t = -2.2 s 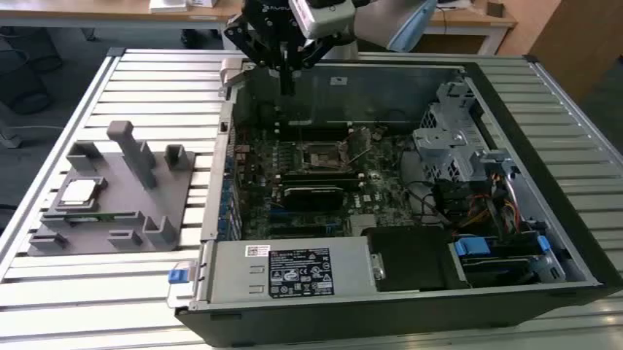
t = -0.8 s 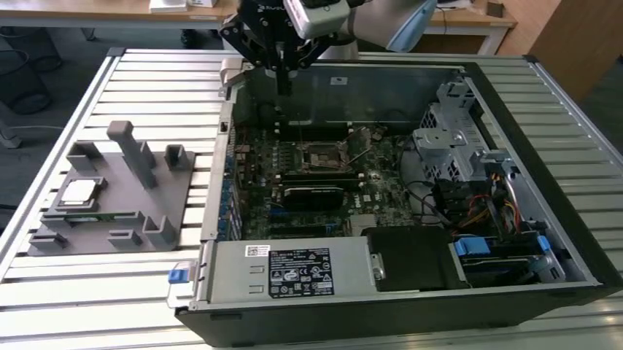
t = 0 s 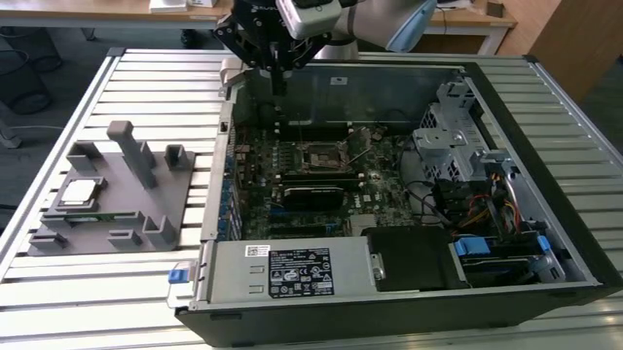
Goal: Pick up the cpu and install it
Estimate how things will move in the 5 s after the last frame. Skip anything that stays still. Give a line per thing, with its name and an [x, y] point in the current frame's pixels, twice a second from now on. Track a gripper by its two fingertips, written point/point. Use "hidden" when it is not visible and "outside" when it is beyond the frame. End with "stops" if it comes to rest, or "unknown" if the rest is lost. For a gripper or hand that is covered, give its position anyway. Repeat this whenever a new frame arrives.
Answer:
gripper: [279, 100]/[278, 100] [278, 100]/[277, 100] [276, 100]/[276, 100] [275, 100]/[274, 100] [273, 100]/[272, 100] [272, 100]/[271, 100] [271, 101]/[270, 101] [269, 101]/[269, 101] [267, 101]/[266, 101] [265, 101]/[264, 101] [262, 101]/[261, 101]

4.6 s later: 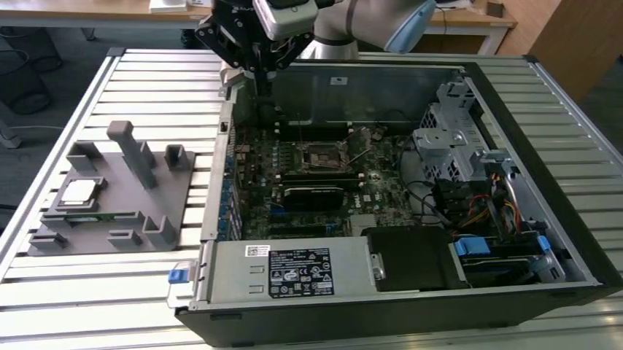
gripper: [264, 101]/[264, 101] [261, 101]/[261, 101] [258, 101]/[258, 101] [256, 101]/[255, 101] [253, 102]/[252, 102] [249, 102]/[249, 102] [247, 102]/[246, 102] [245, 102]/[245, 102] [244, 103]/[243, 103] stops

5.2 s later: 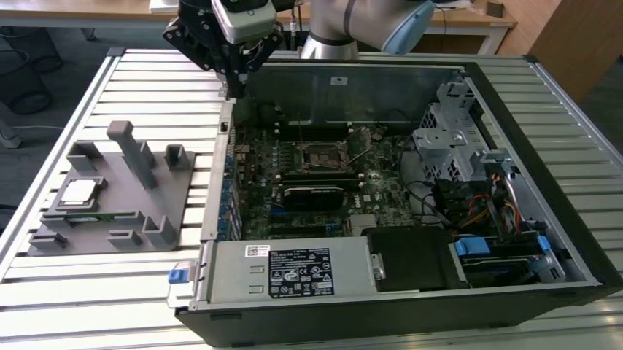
gripper: [239, 103]/[238, 103] [236, 103]/[236, 103] [232, 103]/[232, 103] [228, 104]/[228, 104] [225, 104]/[224, 104] [221, 104]/[221, 104] [217, 104]/[217, 104] [214, 105]/[213, 105] [210, 105]/[210, 105] [206, 105]/[206, 105] [202, 105]/[202, 105]

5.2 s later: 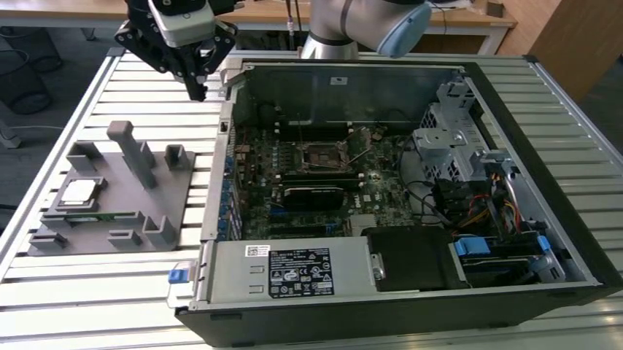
gripper: [201, 106]/[200, 106] [197, 106]/[197, 106] [193, 106]/[193, 106] [190, 106]/[189, 106] [186, 107]/[185, 107] [180, 107]/[180, 107] [169, 107]/[169, 107] [158, 107]/[157, 107] [149, 108]/[148, 108] [141, 108]/[140, 108] [133, 108]/[133, 108]

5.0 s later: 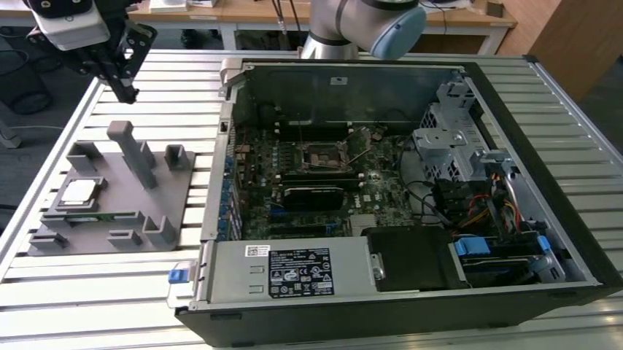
gripper: [133, 108]/[133, 108] [126, 109]/[125, 109] [119, 109]/[119, 109] [113, 109]/[112, 109] [105, 110]/[105, 110] [97, 110]/[96, 110] [87, 111]/[86, 111] [77, 114]/[77, 114] [70, 117]/[70, 117] [62, 119]/[62, 119] [53, 122]/[52, 122]

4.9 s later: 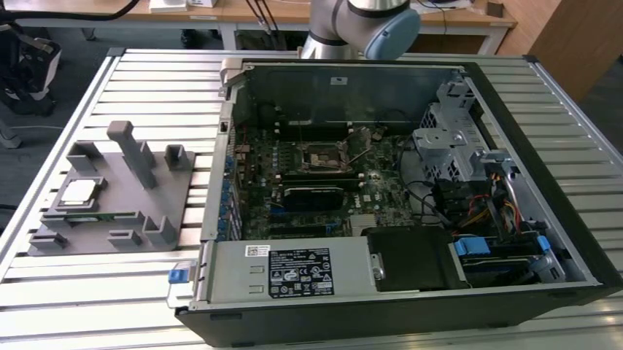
gripper: [55, 121]/[54, 121] [43, 123]/[43, 123] [33, 124]/[33, 124] [27, 124]/[27, 124] [23, 125]/[22, 125] [21, 126]/[21, 126] [22, 128]/[21, 128] [24, 131]/[23, 131] [26, 134]/[26, 134] [29, 136]/[28, 136] [31, 139]/[31, 139]

